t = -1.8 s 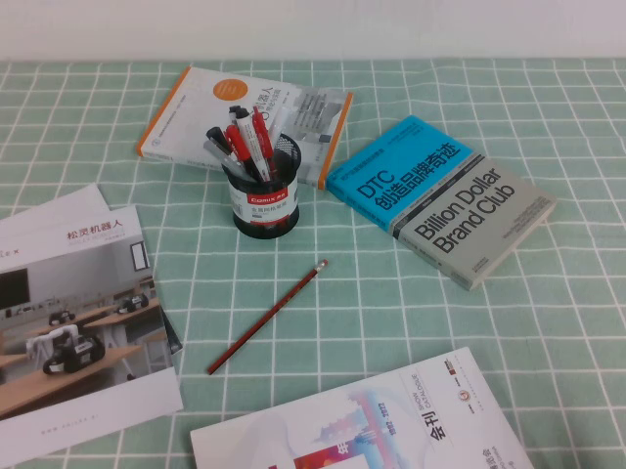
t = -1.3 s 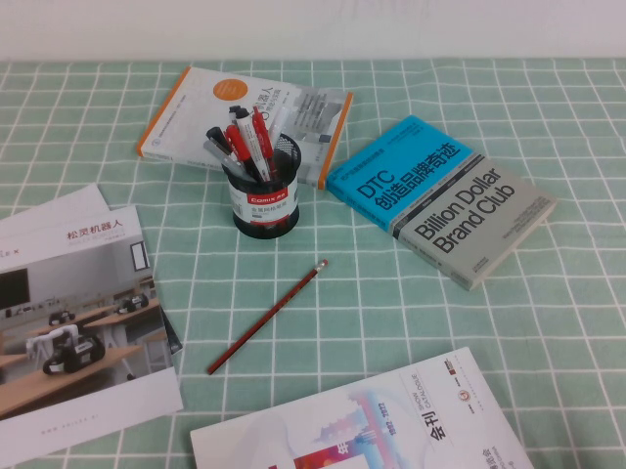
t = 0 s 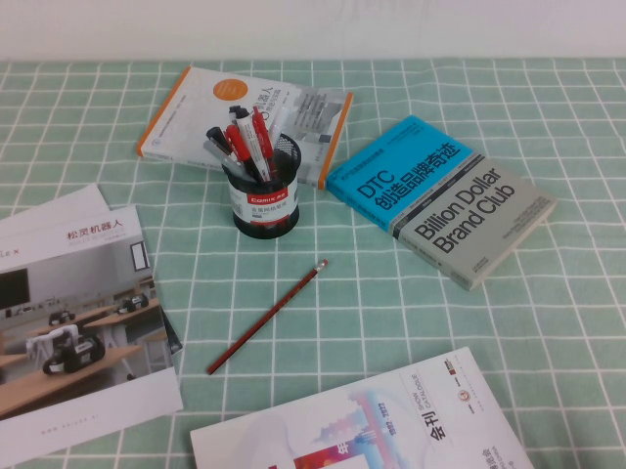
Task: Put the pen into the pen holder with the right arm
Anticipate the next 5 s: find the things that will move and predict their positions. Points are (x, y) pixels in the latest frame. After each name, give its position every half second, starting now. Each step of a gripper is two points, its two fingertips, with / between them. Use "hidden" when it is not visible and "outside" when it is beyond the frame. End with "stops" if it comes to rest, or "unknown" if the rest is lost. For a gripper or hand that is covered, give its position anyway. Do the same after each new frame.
red pencil with eraser: (267, 317) (267, 317) (267, 317) (267, 317) (267, 317) (267, 317) (267, 317) (267, 317) (267, 317) (267, 317) (291, 349)
robot's right gripper: outside outside outside outside (508, 325)/(508, 325) (330, 289)/(330, 288) (289, 310)/(276, 279) (278, 309)/(268, 291) (281, 315)/(272, 300) (279, 317)/(272, 305) (302, 346)/(301, 344)

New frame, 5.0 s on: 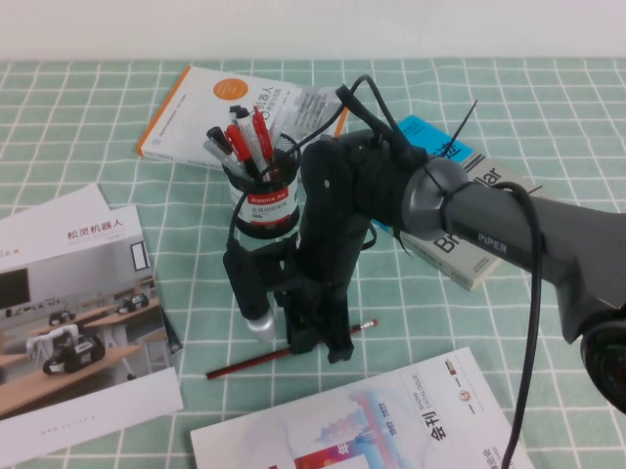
red pencil with eraser: (291, 349) (287, 351) (285, 352) (286, 350) (295, 307) (293, 152) (315, 84) (273, 101) (250, 119) (240, 138) (234, 142)
robot's right gripper: (302, 346)/(301, 344) (293, 350)/(291, 344) (296, 360)/(290, 346) (293, 351)/(293, 348) (298, 306)/(298, 303) (289, 154)/(291, 151) (312, 75)/(315, 74) (252, 97)/(255, 96) (250, 122)/(253, 121) (244, 147)/(264, 137) (254, 101)/(281, 87)

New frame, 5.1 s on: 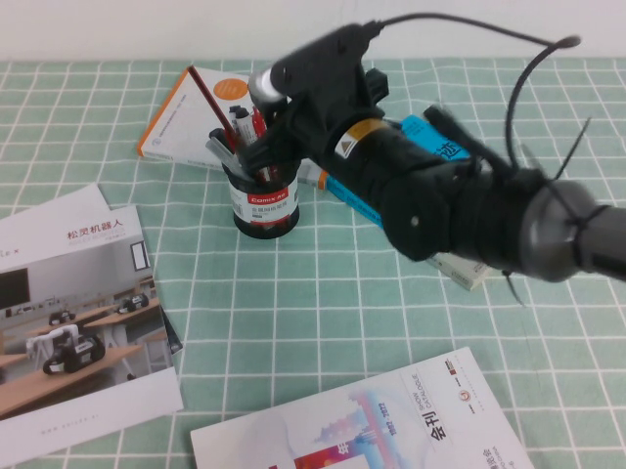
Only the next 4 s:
robot's right gripper: (256, 91)/(277, 80) (281, 104)/(281, 104) (421, 218)/(421, 218) (463, 243)/(463, 243) outside outside outside stops

